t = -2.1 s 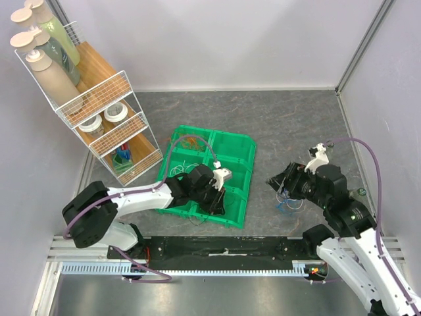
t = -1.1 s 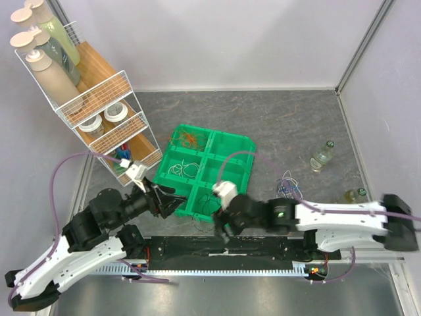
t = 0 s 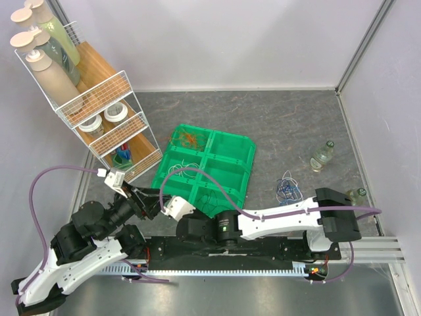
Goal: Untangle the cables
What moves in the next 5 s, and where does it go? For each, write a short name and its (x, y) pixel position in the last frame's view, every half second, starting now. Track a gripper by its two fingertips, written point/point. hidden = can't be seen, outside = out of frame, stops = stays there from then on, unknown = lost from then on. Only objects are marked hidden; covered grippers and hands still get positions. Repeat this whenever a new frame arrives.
black cable: (207, 209) (211, 207) (214, 205) stops
light blue cable: (287, 205) hidden hidden (287, 205) (287, 205) (282, 207) (274, 197) (265, 176) (263, 164) (237, 184) (215, 206)
white cable: (289, 192) (289, 192) (289, 192) (289, 192) (289, 192) (289, 193) (284, 193) (276, 193) stops
dark blue cable: (287, 189) (287, 189) (287, 189) hidden hidden hidden hidden (262, 183) (260, 183) hidden hidden
robot's left gripper: (161, 189)/(170, 194) (162, 190)/(171, 195) (164, 191)/(173, 196) (167, 192)/(176, 197) (170, 193)/(179, 198) (171, 194)/(180, 199) (170, 194)/(179, 199) (177, 195)/(188, 201) (207, 196)/(217, 205) (226, 192)/(233, 199) (198, 187)/(207, 200)
robot's right gripper: (194, 220)/(194, 220) (212, 195)/(212, 195) (202, 205)/(204, 204) (232, 177)/(250, 173) (283, 194)/(300, 204) (270, 202)/(288, 207) (261, 202)/(261, 202) (265, 158)/(265, 158) (271, 151)/(271, 151) (228, 183)/(228, 183) (209, 203)/(209, 203)

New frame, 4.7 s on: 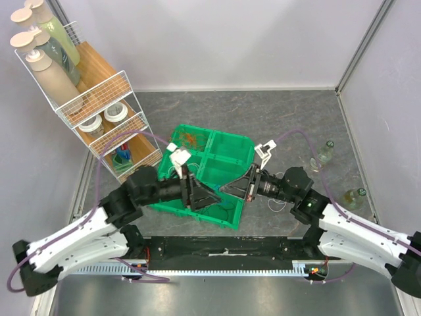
light blue cable: (222, 196) (209, 215) (202, 223) (196, 211) hidden hidden hidden hidden hidden hidden hidden
white cable: (274, 193) (274, 193) (274, 193) (274, 193) (274, 193) (274, 193) (274, 193) (274, 193) (272, 188) (286, 171) (287, 163)
dark blue cable: hidden (260, 182) (260, 182) hidden (260, 182) (260, 182) (260, 182) (260, 182) (260, 182) (279, 179) (267, 177)
robot's left gripper: (215, 191)/(220, 198) (205, 197)/(210, 211) (207, 208)/(207, 208) (196, 196)/(196, 196) (181, 181)/(181, 181) (165, 183)/(165, 183) (163, 188)/(179, 183) (185, 190)/(196, 192) (189, 194)/(199, 196) (194, 192)/(202, 195) (203, 194)/(209, 199)
robot's right gripper: (219, 189)/(219, 189) (203, 209)/(203, 209) (201, 207)/(201, 207) (211, 191)/(222, 183) (240, 185)/(260, 184) (252, 188)/(274, 189) (273, 186)/(291, 192) (278, 185)/(291, 190) (283, 191)/(283, 191) (296, 161)/(296, 161) (294, 155)/(294, 155)

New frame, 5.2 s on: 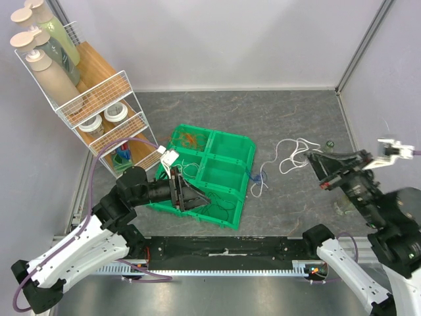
white cable: (285, 162) (276, 187) (276, 182) (274, 185) (276, 187) (276, 188) (275, 184) (275, 181) (274, 178) (268, 169) (257, 155)
dark blue cable: (257, 176) (256, 203) (264, 197) (261, 199) (262, 200) (262, 200) (262, 198) (262, 196) (262, 194) (274, 200) (295, 209)
robot's left gripper: (206, 194)/(211, 199) (206, 194)/(211, 200) (230, 194)/(236, 199) (260, 192)/(266, 195) (269, 196)/(276, 199) (273, 197)/(274, 198) (262, 196)/(262, 196) (265, 180)/(265, 180) (270, 168)/(270, 168) (259, 161)/(259, 161) (223, 144)/(223, 144)
robot's right gripper: (305, 148)/(305, 148) (286, 172)/(286, 172) (283, 171)/(283, 171) (282, 175)/(282, 175) (282, 178)/(282, 178) (283, 178)/(283, 178) (288, 181)/(302, 183) (286, 183)/(305, 188) (269, 190)/(286, 197) (298, 152)/(298, 152) (305, 172)/(305, 172)

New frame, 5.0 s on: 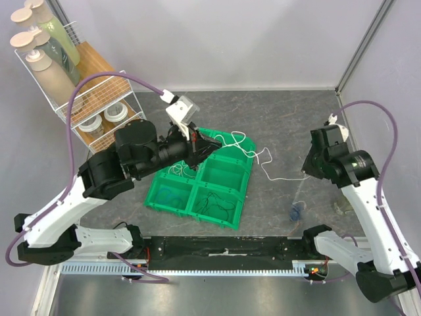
white cable: (256, 154) (262, 159) (266, 161) (264, 159) (261, 167) (258, 176) (255, 178) (246, 179) (239, 183) (244, 182) (245, 179)
dark blue cable: (297, 210) (280, 168) (272, 184) (252, 182) (252, 182) (252, 182) (251, 182) (248, 184) (244, 193) (247, 191) (252, 188)
robot's left gripper: (222, 143)/(222, 143) (238, 149)/(238, 149) (250, 158)/(250, 158) (259, 156)/(259, 156) (251, 148)/(262, 157) (262, 150)/(263, 150) (259, 147)/(259, 147) (256, 151)/(256, 151) (261, 157)/(261, 157) (269, 155)/(269, 155) (270, 157)/(270, 157)
robot's right gripper: (307, 169)/(307, 169) (291, 180)/(291, 180) (275, 151)/(275, 151) (265, 147)/(265, 147) (262, 148)/(262, 148) (261, 145)/(261, 145) (258, 143)/(267, 150) (271, 152)/(287, 161) (255, 186)/(268, 195) (253, 187)/(261, 196) (256, 188)/(256, 188)

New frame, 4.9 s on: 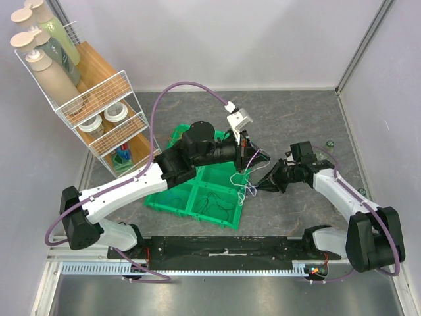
white cable: (247, 180) (236, 171) (221, 163) (206, 155) (191, 146) (191, 152) (192, 157) (188, 162) (186, 165) (185, 168) (184, 168)
dark blue cable: (250, 189) (262, 186) (268, 185) (275, 185) (282, 185) (282, 186) (282, 187) (283, 188) (283, 188) (282, 184) (280, 173)
robot's left gripper: (270, 157)/(270, 157) (253, 141)/(253, 141) (219, 116)/(219, 116) (208, 98)/(208, 98) (193, 86)/(193, 86) (190, 102)/(190, 102) (191, 140)/(191, 140) (182, 149)/(182, 149) (179, 161)/(185, 161) (179, 159)/(189, 158) (193, 154)/(208, 154)
robot's right gripper: (255, 186)/(256, 187) (271, 180)/(271, 180) (289, 171)/(289, 171) (289, 178)/(289, 178) (289, 178)/(289, 178) (288, 180)/(288, 180) (287, 180)/(287, 180) (289, 181)/(289, 181) (289, 181)/(289, 181) (289, 181)/(289, 181) (286, 166)/(286, 166)

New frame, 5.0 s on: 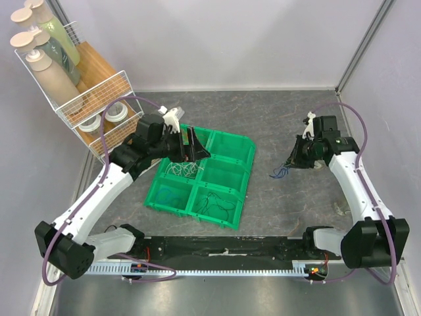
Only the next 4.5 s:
dark blue cable: (280, 172) (241, 158) (226, 158) (229, 157) (227, 160) (226, 166) (224, 172) (223, 173) (224, 175) (226, 179)
robot's left gripper: (194, 155)/(209, 155) (199, 154)/(213, 155) (217, 163)/(226, 166) (228, 172)/(228, 172) (221, 177)/(221, 177) (218, 169)/(218, 169) (222, 169)/(222, 169) (222, 171)/(222, 171) (222, 172)/(222, 172) (220, 168)/(227, 170)
robot's right gripper: (285, 165)/(285, 165) (243, 150)/(243, 150) (228, 147)/(228, 147) (229, 147)/(229, 147) (243, 133)/(243, 133) (246, 157)/(246, 157) (237, 175)/(237, 175) (235, 177)/(239, 177) (239, 172)/(248, 170) (247, 165)/(261, 164)

